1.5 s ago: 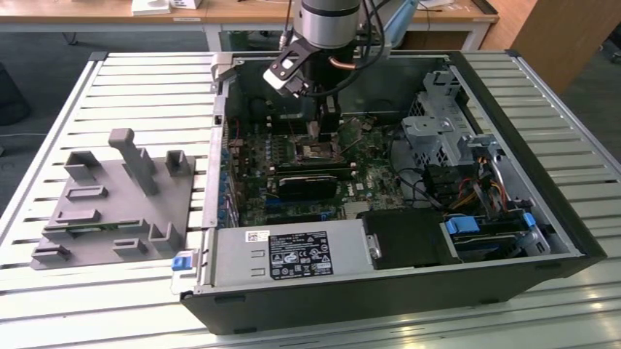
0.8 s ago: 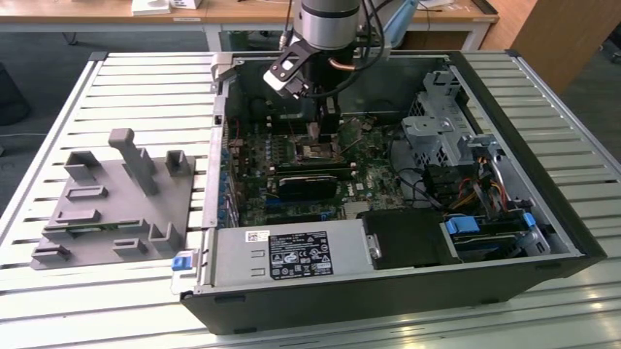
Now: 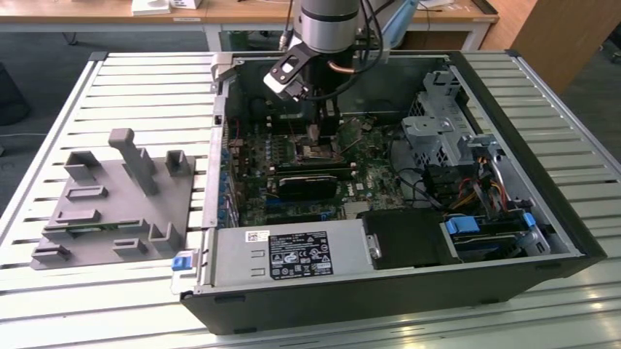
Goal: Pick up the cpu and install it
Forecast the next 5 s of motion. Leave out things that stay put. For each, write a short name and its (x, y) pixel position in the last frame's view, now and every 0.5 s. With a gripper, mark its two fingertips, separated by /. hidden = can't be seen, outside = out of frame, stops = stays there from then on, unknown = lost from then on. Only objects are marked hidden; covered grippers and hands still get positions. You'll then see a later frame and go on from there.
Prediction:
square silver CPU: (319, 132) (319, 135) (318, 139) (317, 140) (317, 142) stops
gripper: (323, 148)/(320, 131) (323, 151)/(319, 134) (322, 154)/(319, 137) (321, 155)/(318, 138) (320, 156)/(316, 140) stops

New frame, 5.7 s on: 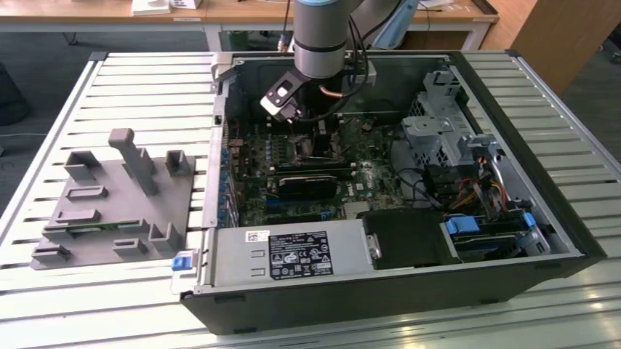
gripper: (317, 162)/(314, 145) (317, 162)/(314, 145) (317, 162)/(314, 145) (317, 164)/(313, 142) (317, 161)/(314, 140) (317, 156)/(314, 139) (317, 151)/(315, 143) (316, 146)/(316, 145) stops

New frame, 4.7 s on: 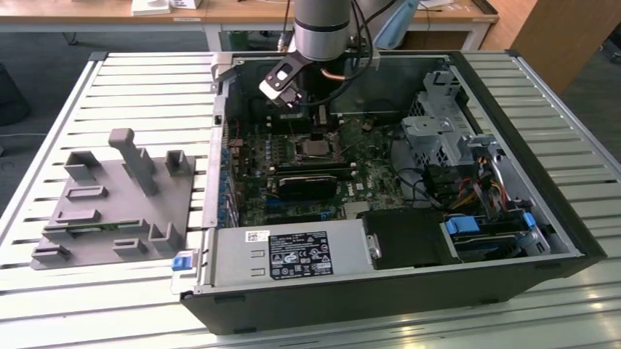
gripper: (316, 144)/(316, 143) (316, 142)/(316, 142) (317, 140)/(317, 140) (317, 137)/(317, 137) (317, 130)/(317, 130) (318, 132)/(318, 131) (321, 134)/(321, 133) (333, 133)/(333, 133) (343, 133)/(343, 133) stops

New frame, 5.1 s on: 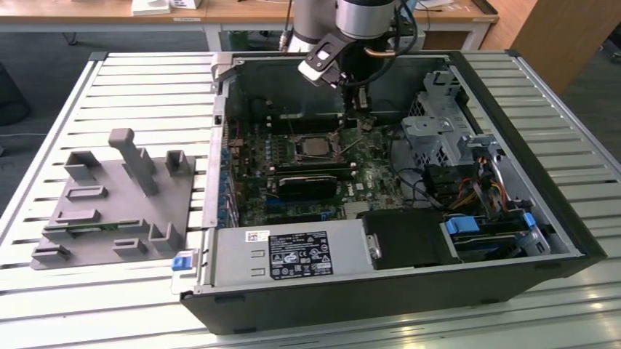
gripper: (348, 131)/(348, 131) (355, 131)/(355, 130) (358, 130)/(358, 129) (360, 128)/(360, 128) (364, 128)/(364, 128) (367, 128)/(367, 128) (368, 129)/(368, 129) (369, 131)/(369, 130) (368, 132)/(368, 132) (364, 132)/(364, 132) (359, 133)/(359, 132)

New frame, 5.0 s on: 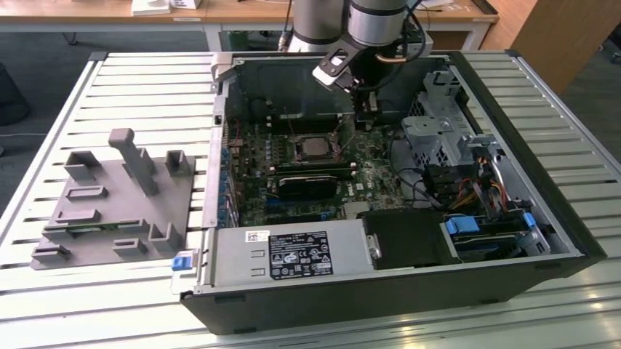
metal CPU socket cover: (339, 139) (337, 137) (336, 136) (329, 136) (321, 137) (318, 143) stops
gripper: (359, 133)/(359, 132) (355, 133)/(354, 133) (350, 133)/(349, 133) (345, 133)/(345, 133) (340, 134)/(340, 134) (336, 134)/(336, 134) (332, 135)/(332, 135) (331, 137)/(331, 137) (330, 138)/(330, 138) (328, 138)/(328, 138) (324, 139)/(324, 139)

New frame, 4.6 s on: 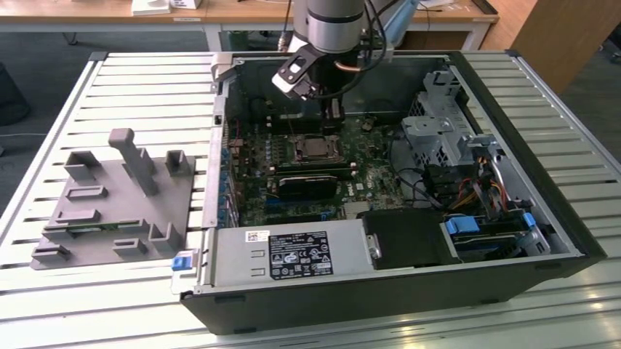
gripper: (327, 138)/(327, 138) (323, 140)/(323, 140) (319, 142)/(318, 142) (317, 144)/(317, 144) (313, 145)/(313, 145) (309, 146)/(309, 146) (306, 147)/(305, 147) stops

